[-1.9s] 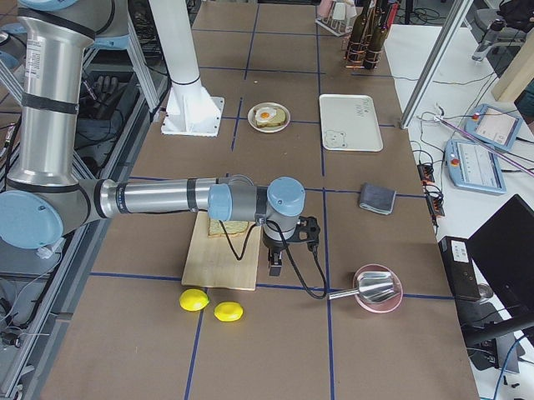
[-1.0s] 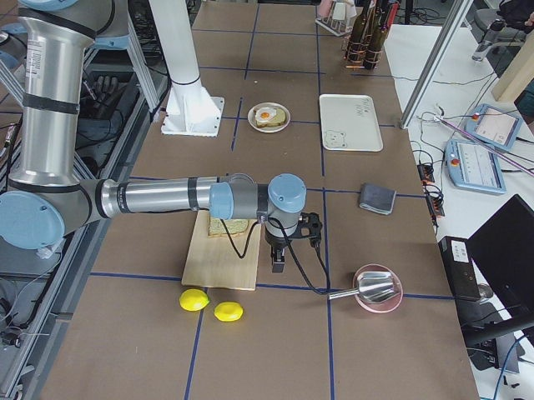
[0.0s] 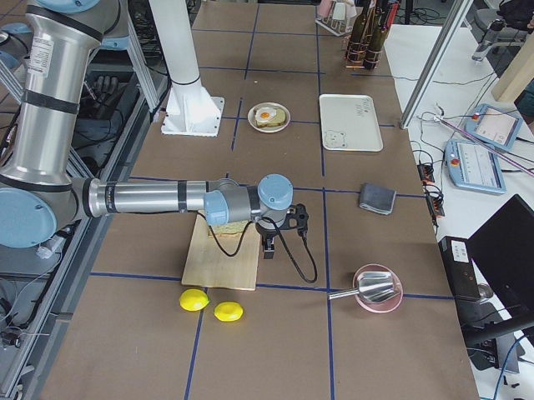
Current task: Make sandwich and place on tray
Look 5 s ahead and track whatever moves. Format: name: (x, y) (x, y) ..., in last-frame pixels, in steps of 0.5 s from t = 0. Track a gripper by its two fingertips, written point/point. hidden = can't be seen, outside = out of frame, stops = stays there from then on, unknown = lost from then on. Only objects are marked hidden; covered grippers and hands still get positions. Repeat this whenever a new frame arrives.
robot's right gripper: (264, 226)/(266, 252) (249, 216)/(247, 239) (243, 214)/(242, 232) (242, 213)/(241, 229) (238, 218)/(237, 233) (234, 222)/(233, 236) (232, 224)/(231, 238) (231, 225)/(229, 238) (230, 227)/(229, 236) (229, 231)/(229, 232) (228, 226)/(228, 227)

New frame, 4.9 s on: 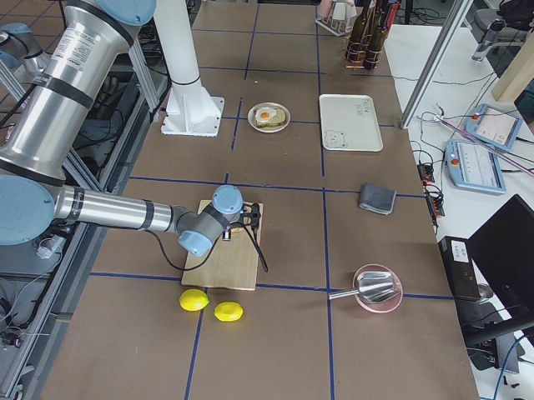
top bread slice: (228, 223) (226, 210) (237, 178) (249, 144) (261, 110) (264, 107) stops
robot's left gripper: outside outside outside outside outside outside outside outside outside (290, 13)/(288, 14) (278, 52)/(279, 54)
robot's right gripper: (228, 227)/(228, 228) (230, 212)/(230, 214) (255, 171)/(255, 172) (267, 126)/(267, 127) (264, 108)/(264, 109) (266, 107)/(266, 108) (268, 111)/(268, 112) (266, 113)/(266, 114) (268, 109)/(267, 121) (288, 113)/(285, 131) (305, 137)/(299, 158)

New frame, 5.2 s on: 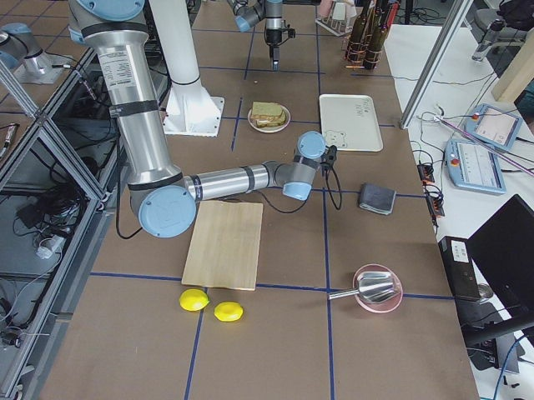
top bread slice: (266, 110) (266, 110) (266, 110) (266, 110) (266, 110) (266, 110) (266, 110) (266, 110) (268, 111) (297, 110) (327, 110)
round white plate: (269, 118) (269, 118) (269, 118) (269, 118) (269, 118) (269, 118) (269, 118) (269, 118) (270, 118) (299, 117) (328, 116)
bread slice with fried egg: (270, 118) (270, 118) (270, 118) (270, 118) (270, 118) (270, 118) (270, 118) (269, 118) (270, 119) (299, 118) (328, 117)
robot's left gripper: (271, 66)/(274, 69) (267, 81)/(269, 86) (264, 87)/(267, 92) (263, 93)/(265, 98) (263, 97)/(265, 102) (262, 101)/(263, 105) (260, 104)/(261, 107) (260, 107)/(260, 108) (263, 105)/(263, 105) (290, 94)/(291, 94) (322, 99)/(323, 99)
robot's right gripper: (304, 147)/(298, 168) (297, 174)/(296, 197) (302, 191)/(305, 214) (304, 198)/(312, 220) (294, 194)/(304, 215) (292, 195)/(302, 216) (292, 194)/(301, 216) (292, 194)/(301, 215) (291, 194)/(300, 216) (290, 195)/(299, 216) (287, 197)/(296, 219)

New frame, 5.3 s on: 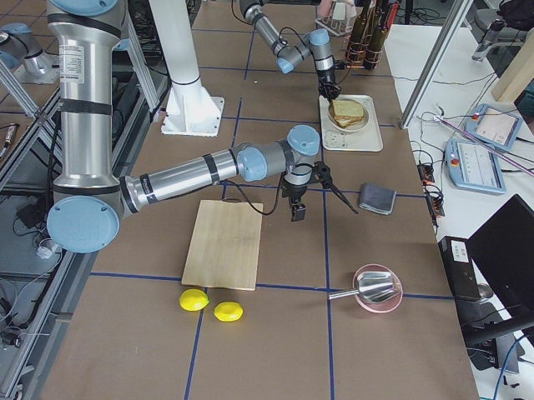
robot's left gripper: (331, 105)/(331, 105) (331, 108)/(332, 108) (330, 108)/(332, 109) (325, 101)/(330, 102) (309, 73)/(311, 74) (298, 34)/(297, 36) (292, 9)/(289, 12) (286, 1)/(284, 4) stops
robot's right gripper: (285, 198)/(294, 220) (284, 196)/(293, 218) (283, 194)/(292, 216) (283, 193)/(292, 215) (289, 189)/(297, 211) (295, 196)/(301, 220) (290, 209)/(293, 236) (284, 215)/(287, 243) stops

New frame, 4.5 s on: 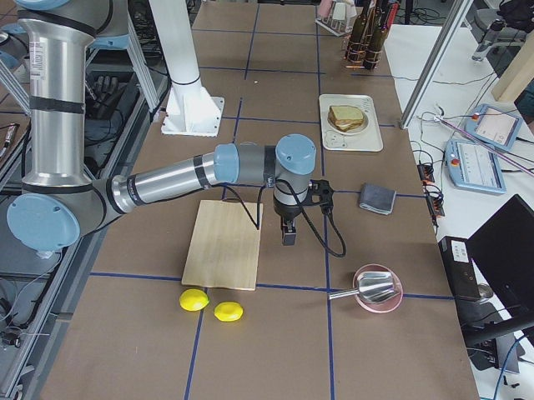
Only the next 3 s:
robot's left gripper: outside/(280, 3) outside/(280, 3) outside/(278, 2) outside outside outside outside
robot's right gripper: (283, 214)/(286, 242) (284, 214)/(287, 241) (283, 215)/(286, 242) (281, 221)/(282, 249) stops

